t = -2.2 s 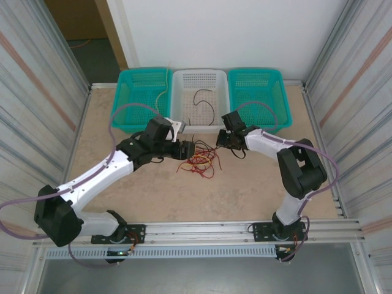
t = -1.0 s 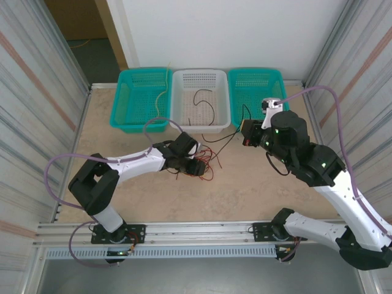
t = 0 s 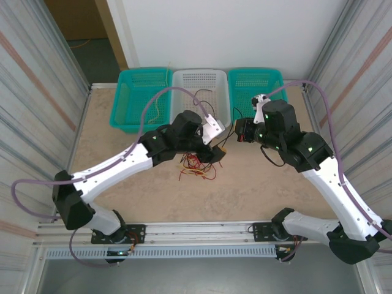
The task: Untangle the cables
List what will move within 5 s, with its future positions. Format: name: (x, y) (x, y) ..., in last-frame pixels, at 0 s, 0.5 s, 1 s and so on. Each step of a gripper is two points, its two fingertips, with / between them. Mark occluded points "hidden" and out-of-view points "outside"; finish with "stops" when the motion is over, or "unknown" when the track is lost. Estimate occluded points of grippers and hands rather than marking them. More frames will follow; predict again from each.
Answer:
black cable: (229, 129) (227, 129) (222, 123) (218, 120) (218, 120) (217, 120) (212, 123) (196, 115) (192, 93) (195, 98) (197, 103)
robot's left gripper: (216, 139)/(225, 152) (224, 143)/(224, 144) (218, 132)/(219, 132) (221, 132)/(221, 133) (221, 132)/(221, 132) (220, 131)/(220, 132) (196, 128)/(196, 128) (198, 107)/(198, 108) (197, 72)/(198, 72) (193, 82)/(208, 82) (182, 107)/(200, 114)
robot's right gripper: (237, 123)/(237, 123) (235, 121)/(243, 122) (242, 132)/(260, 136) (234, 133)/(252, 136) (219, 134)/(232, 134) (226, 128)/(228, 128) (249, 122)/(249, 122) (248, 129)/(259, 135) (246, 142)/(259, 149) (239, 148)/(253, 153) (219, 157)/(234, 159)

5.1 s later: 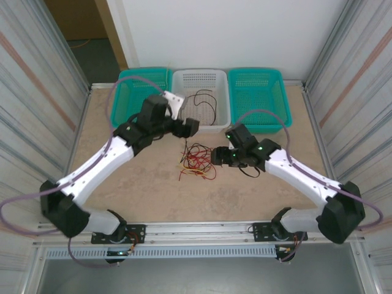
red cable: (202, 158) (202, 158) (202, 158) (202, 158) (202, 158) (201, 160) (202, 159) (205, 153) (209, 144) (216, 123) (217, 122)
yellow cable: (192, 169) (192, 169) (192, 169) (191, 170) (191, 171) (187, 172) (184, 173) (188, 173) (193, 171) (205, 168) (209, 166)
black cable: (197, 156) (197, 156) (197, 156) (198, 159) (198, 162) (197, 165) (195, 165) (191, 167) (190, 170) (199, 179) (201, 177)
black cable: (197, 154) (197, 154) (197, 154) (199, 157) (199, 160) (198, 162) (197, 162) (194, 163) (193, 166) (204, 173) (206, 170)
red cable: (194, 164) (194, 164) (194, 164) (194, 164) (195, 166) (194, 168) (195, 168) (197, 167) (201, 167) (206, 167) (205, 164)
red cable: (206, 166) (206, 166) (206, 166) (207, 166) (207, 168) (205, 170) (205, 170) (206, 170) (208, 170) (215, 163) (214, 158)
robot's left gripper: (179, 115)/(197, 123) (171, 155)/(181, 158) (177, 163)/(184, 164) (182, 164)/(183, 164) (184, 165)/(184, 165) (179, 166)/(180, 166) (177, 165)/(179, 165) (188, 158)/(194, 159) (197, 156)/(202, 156) (191, 168)/(196, 168) (194, 144)/(207, 152)
robot's right gripper: (214, 158)/(229, 159) (205, 158)/(217, 159) (198, 161)/(210, 161) (203, 156)/(215, 157) (211, 156)/(220, 158) (211, 154)/(219, 157) (211, 158)/(214, 159) (209, 154)/(209, 154) (217, 138)/(217, 138) (238, 118)/(238, 118) (239, 117)/(239, 117)

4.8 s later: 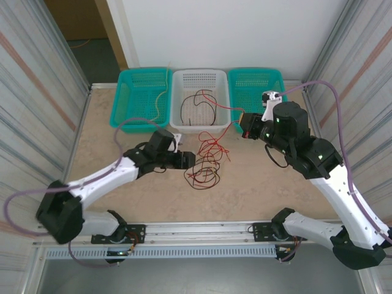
red cable: (219, 121) (214, 122) (214, 119) (199, 118) (187, 117) (187, 116) (185, 115) (181, 112) (178, 108) (178, 104) (177, 94)
yellow cable: (208, 164) (211, 168) (208, 167) (205, 167) (203, 168) (202, 171) (207, 180) (203, 176) (196, 168) (191, 168) (191, 169)
black cable: (201, 177) (200, 177) (202, 178) (203, 177) (204, 176) (204, 176) (202, 188) (196, 190) (191, 188) stops
black cable: (206, 170) (205, 170) (206, 171) (204, 170) (202, 169) (199, 171) (208, 180) (204, 177) (196, 170) stops
red cable: (205, 162) (205, 165) (203, 166) (200, 165) (198, 164) (196, 168) (204, 176) (198, 171) (188, 161) (184, 160) (182, 161)
red cable: (214, 156) (214, 160) (211, 162) (206, 165) (201, 167) (203, 172) (211, 181) (210, 178) (206, 172) (204, 170) (202, 171)
robot's left gripper: (185, 161)/(195, 161) (210, 130)/(222, 142) (221, 136)/(222, 137) (208, 119)/(208, 120) (206, 119)/(206, 120) (206, 117)/(207, 117) (203, 109)/(204, 109) (189, 95)/(190, 95) (191, 96)/(192, 96) (195, 92)/(195, 92) (198, 83)/(198, 83)
robot's right gripper: (243, 116)/(243, 116) (235, 118)/(236, 118) (232, 115)/(236, 116) (216, 139)/(232, 144) (196, 147)/(214, 149) (187, 149)/(203, 151) (194, 157)/(208, 160) (205, 156)/(219, 159) (206, 145)/(224, 144) (187, 152)/(203, 146) (181, 154)/(193, 150)

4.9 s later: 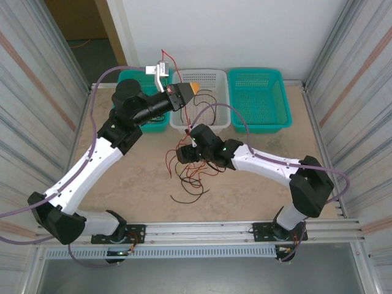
red cable: (178, 100) (170, 69) (176, 79) (181, 89) (186, 97) (189, 98) (202, 106) (229, 99) (261, 89) (278, 86) (263, 95)
yellow cable: (189, 170) (200, 167) (202, 163) (203, 159) (205, 156) stops
robot's left gripper: (198, 87)/(199, 87) (192, 66)/(192, 66) (175, 61)/(175, 61) (190, 85)/(191, 85) (202, 91)/(203, 91) (204, 91)/(204, 91) (199, 98)/(207, 91) (182, 118)/(199, 115) (178, 127)/(199, 133) (176, 136)/(195, 143) (177, 148)/(193, 154)
robot's right gripper: (180, 153)/(194, 148) (190, 163)/(201, 162) (195, 156)/(212, 155) (205, 132)/(223, 128) (193, 134)/(206, 129) (197, 131)/(201, 130) (206, 132)/(207, 132) (230, 123)/(231, 123) (257, 103)/(257, 103) (274, 89)/(274, 89) (259, 81)/(270, 88)

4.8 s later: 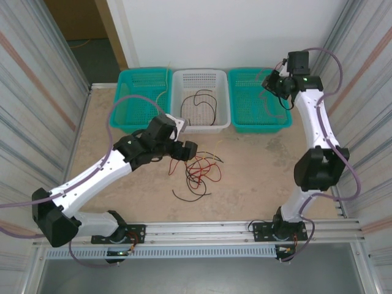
red cable: (271, 92) (252, 98) stops
yellow cable: (205, 156) (205, 156) (205, 156) (204, 157) (200, 155) (200, 145) (198, 153) (198, 157) stops
black cable: (201, 165) (201, 165) (201, 165) (201, 165) (201, 162) (202, 151) (197, 153) (196, 157) stops
red cable: (186, 164) (186, 164) (186, 164) (186, 164) (187, 161) (197, 152) (194, 156) stops
red cable: (205, 172) (205, 172) (205, 172) (205, 172) (205, 172) (209, 164) (209, 167) stops
robot's left gripper: (176, 142)/(194, 148) (178, 151)/(192, 155) (168, 147)/(179, 145) (170, 152)/(179, 150) (176, 153)/(185, 151) (179, 153)/(187, 151) (178, 153)/(187, 151) (175, 157)/(185, 154) (177, 160)/(189, 153) (176, 157)/(185, 148) (172, 153)/(182, 143)
robot's right gripper: (265, 84)/(269, 86) (245, 99)/(257, 105) (203, 154)/(217, 153) (201, 150)/(209, 150) (205, 147)/(206, 147) (212, 136)/(212, 136) (213, 143)/(218, 143) (214, 146)/(225, 146) (213, 148)/(223, 147) (211, 149)/(221, 148) (208, 148)/(219, 148)

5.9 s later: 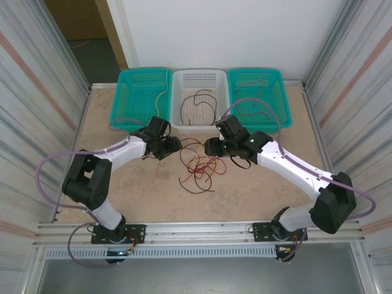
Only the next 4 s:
red cable: (194, 155) (193, 152) (193, 150) (184, 154) (179, 156) stops
robot's left gripper: (170, 153)/(180, 148) (175, 149)/(175, 149) (189, 131)/(190, 131) (199, 124)/(199, 124) (201, 122)/(201, 122) (199, 112)/(199, 112) (208, 122)/(209, 122) (206, 123)/(207, 124) (201, 128)/(201, 128)
robot's right gripper: (208, 148)/(219, 147) (208, 147)/(219, 147) (213, 141)/(225, 141) (222, 143)/(237, 144) (227, 144)/(244, 144) (227, 137)/(247, 136) (224, 125)/(244, 122) (223, 120)/(242, 117) (218, 123)/(233, 123)

